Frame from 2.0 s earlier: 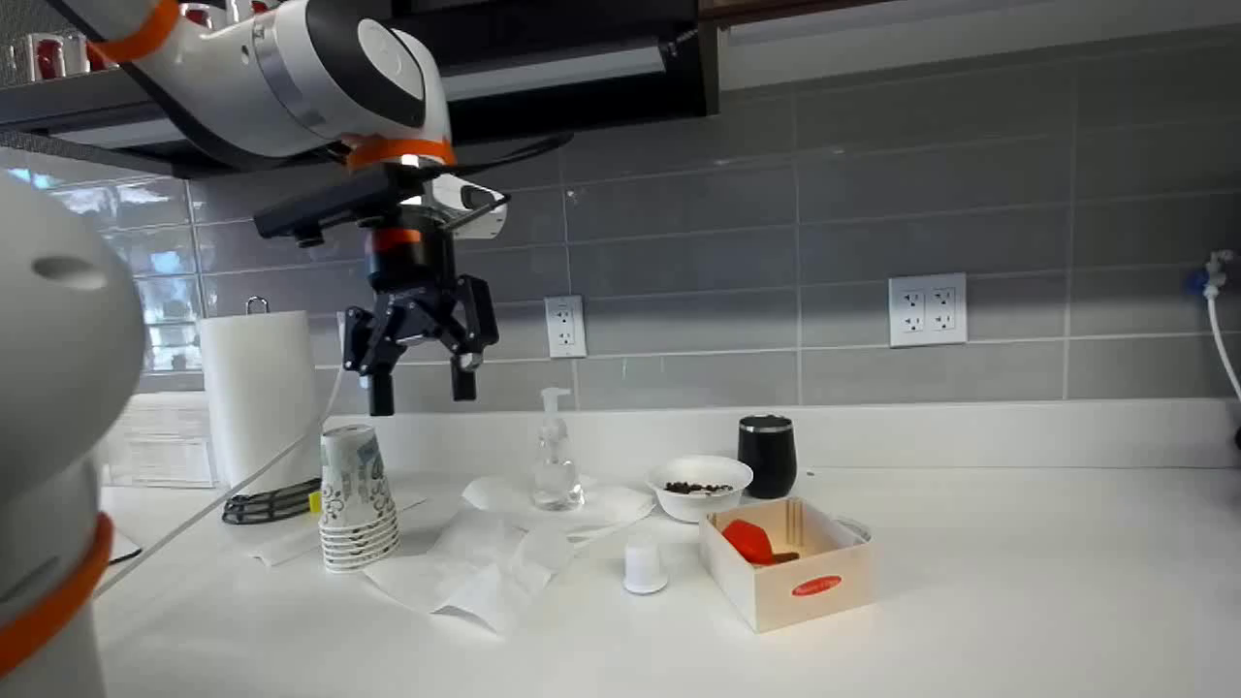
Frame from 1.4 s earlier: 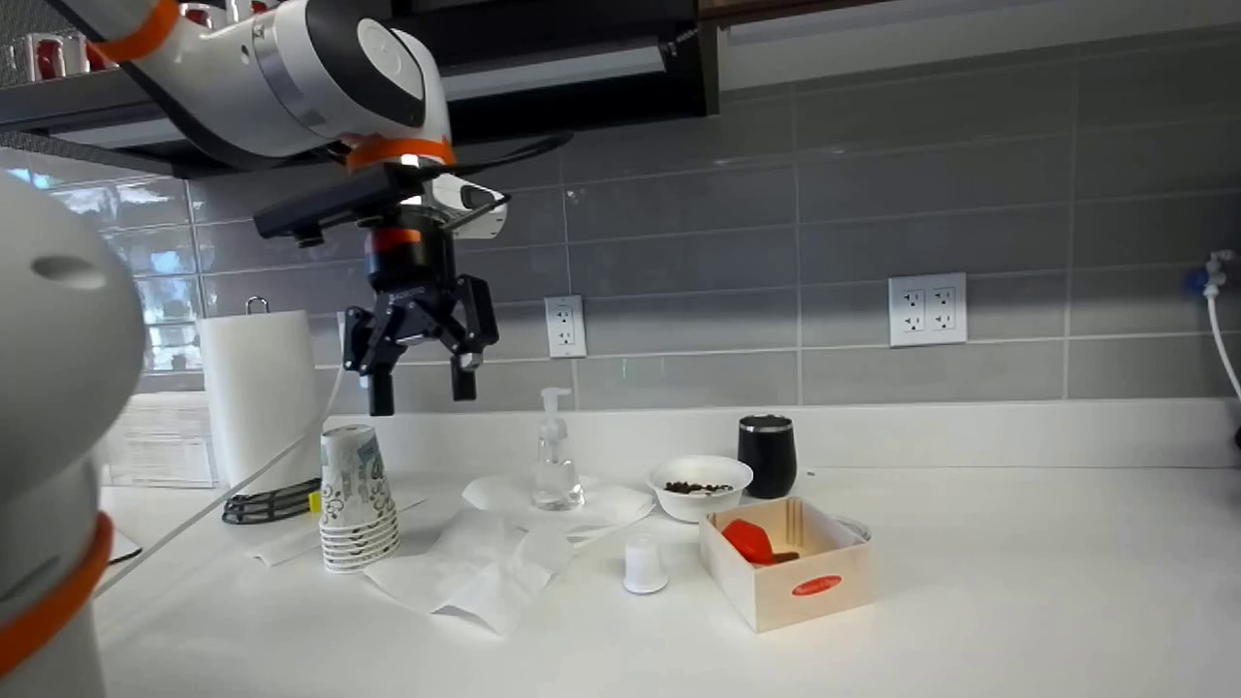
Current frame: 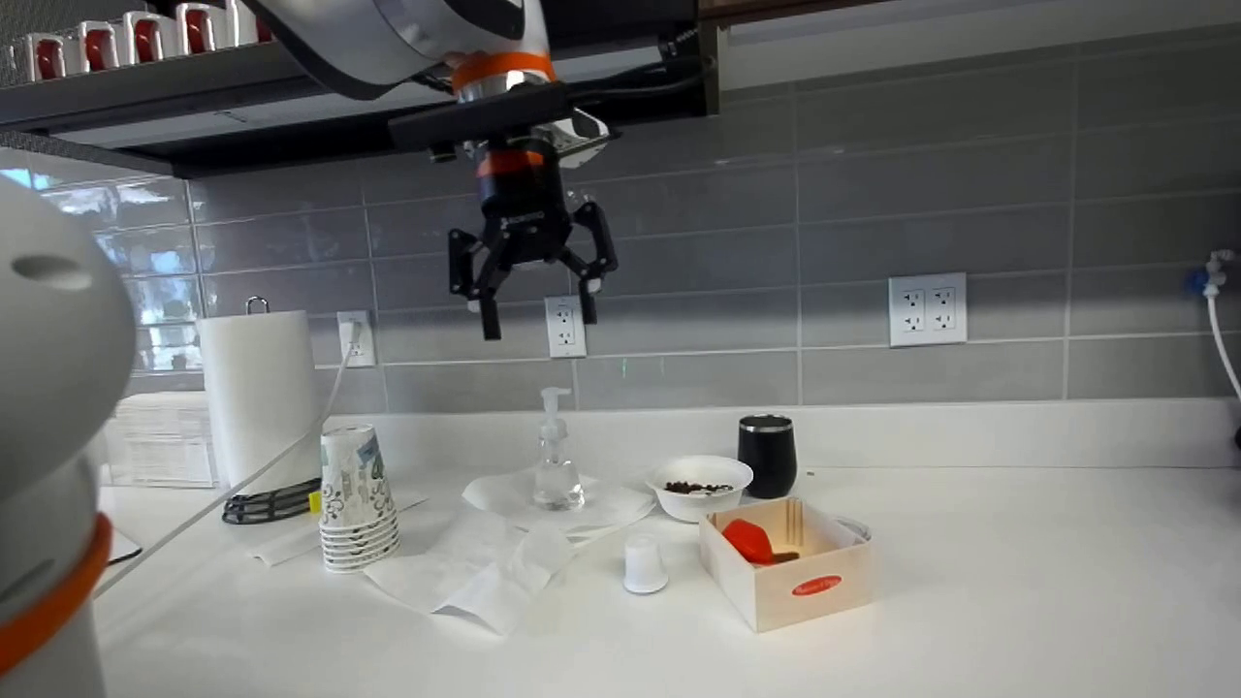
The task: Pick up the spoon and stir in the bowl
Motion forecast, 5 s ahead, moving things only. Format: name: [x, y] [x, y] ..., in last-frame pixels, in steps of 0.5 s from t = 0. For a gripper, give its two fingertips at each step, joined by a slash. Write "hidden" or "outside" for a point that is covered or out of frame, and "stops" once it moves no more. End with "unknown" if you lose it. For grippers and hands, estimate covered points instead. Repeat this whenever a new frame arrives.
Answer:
gripper: [590, 325]/[500, 340] [669, 340]/[580, 345] [703, 380]/[619, 375] [739, 426]/[659, 418] [758, 465]/[682, 456] [763, 475]/[689, 466] [756, 477]/[683, 467] [744, 481]/[671, 469] [741, 482]/[667, 470] [738, 490]/[665, 477] [732, 510]/[669, 497]

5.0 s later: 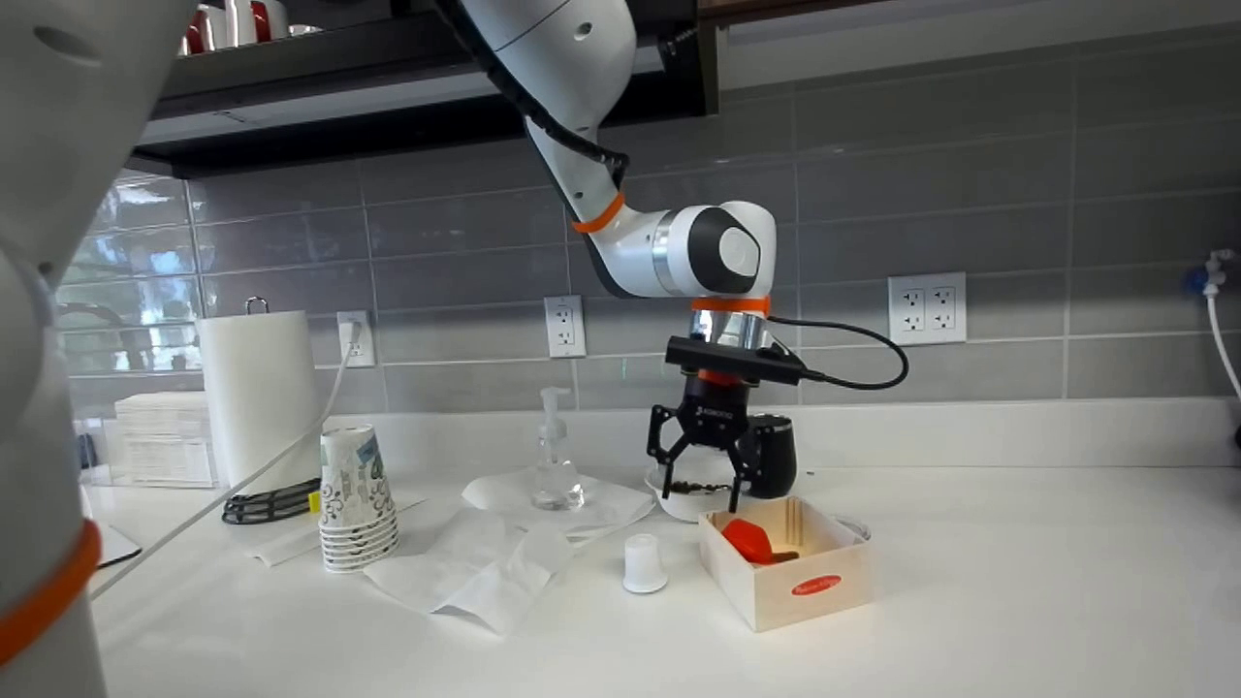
white plastic spoon: [700, 494] [700, 494] [700, 494] [698, 484] [695, 472] [699, 466] [706, 462] [702, 458] [687, 453] [691, 452] [699, 452]
gripper: [732, 510]/[669, 497] [713, 509]/[692, 505] [712, 511]/[694, 507] [714, 489]/[696, 486] [708, 464]/[690, 463] [704, 480]/[686, 479] [717, 462]/[700, 460] [716, 458]/[699, 457] [693, 448]/[677, 447] [704, 447]/[688, 446] [711, 448]/[694, 448]

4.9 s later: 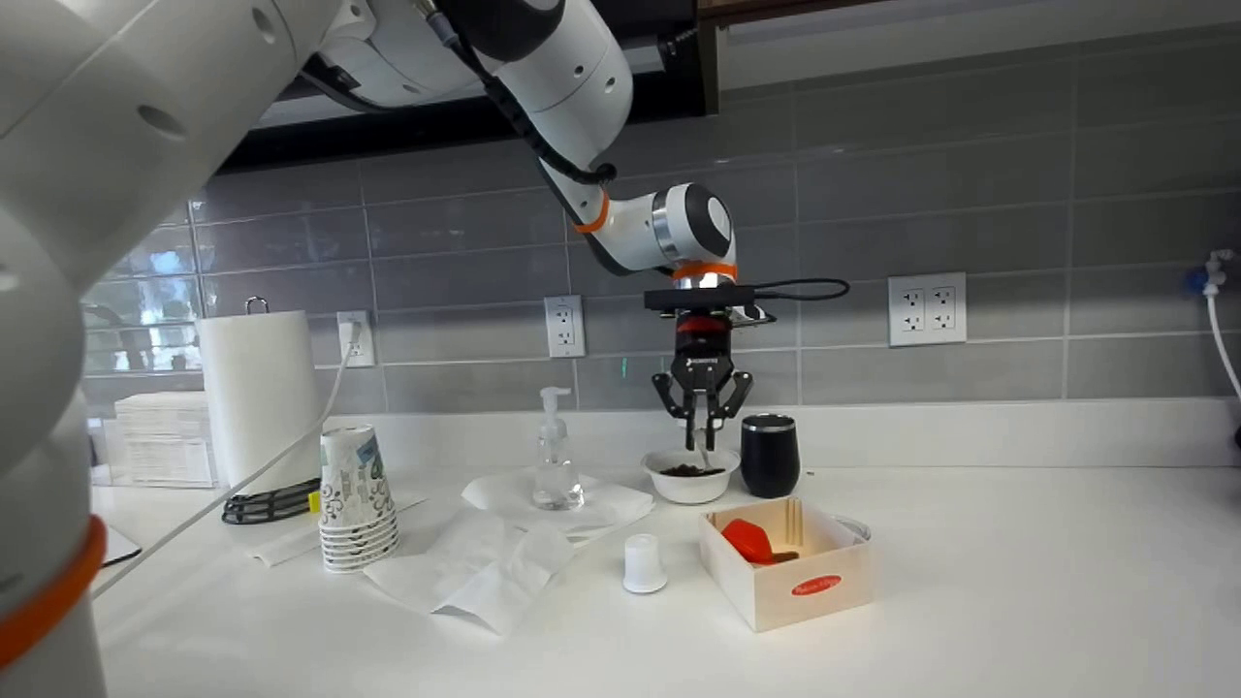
white plastic spoon: [702, 452] [684, 451] [677, 448] [678, 444] [683, 447] [674, 446] [679, 442] [691, 440] [682, 441] [683, 437] [696, 434]
gripper: [712, 449]/[695, 449] [695, 445]/[677, 445] [688, 443]/[672, 443] [693, 438]/[678, 438] [703, 441]/[687, 441] [685, 440]/[669, 439] [692, 435]/[676, 434] [704, 433]/[688, 432] [691, 432]/[675, 431] [697, 427]/[681, 426] [709, 425]/[694, 425]

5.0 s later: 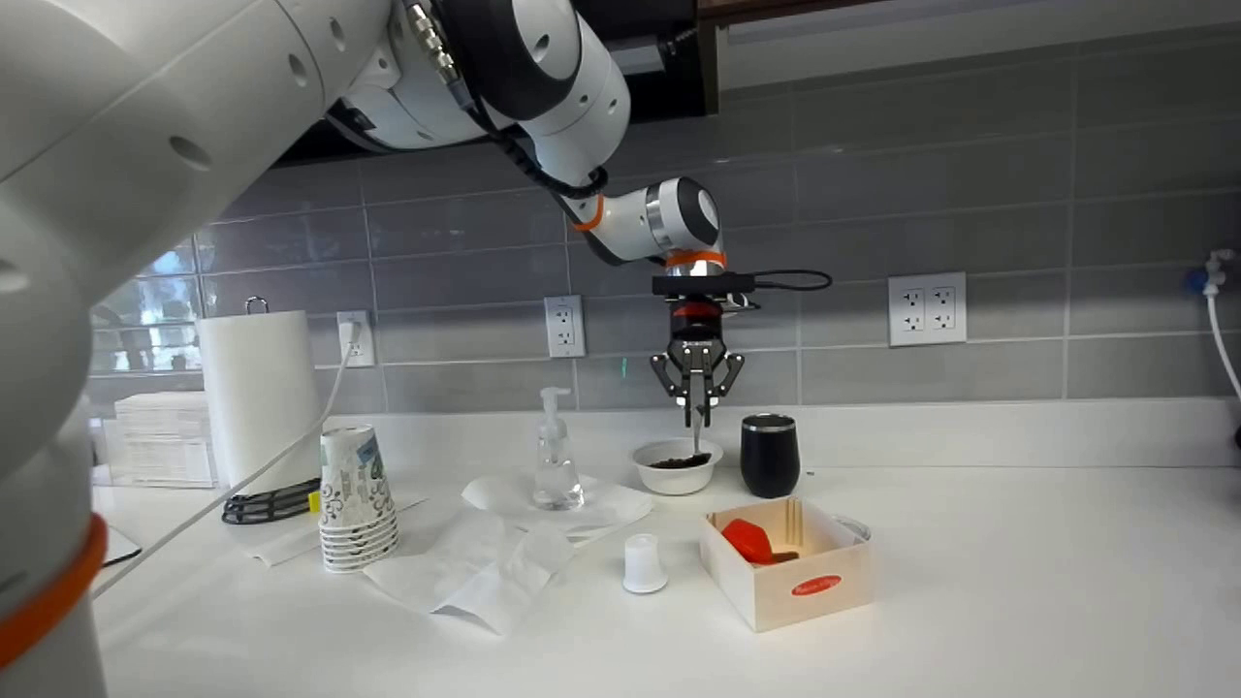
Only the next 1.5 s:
white plastic spoon: [696, 434] [711, 442] [712, 450] [707, 460]
gripper: [709, 425]/[694, 425] [723, 430]/[708, 431] [744, 463]/[728, 463] [731, 478]/[718, 477]

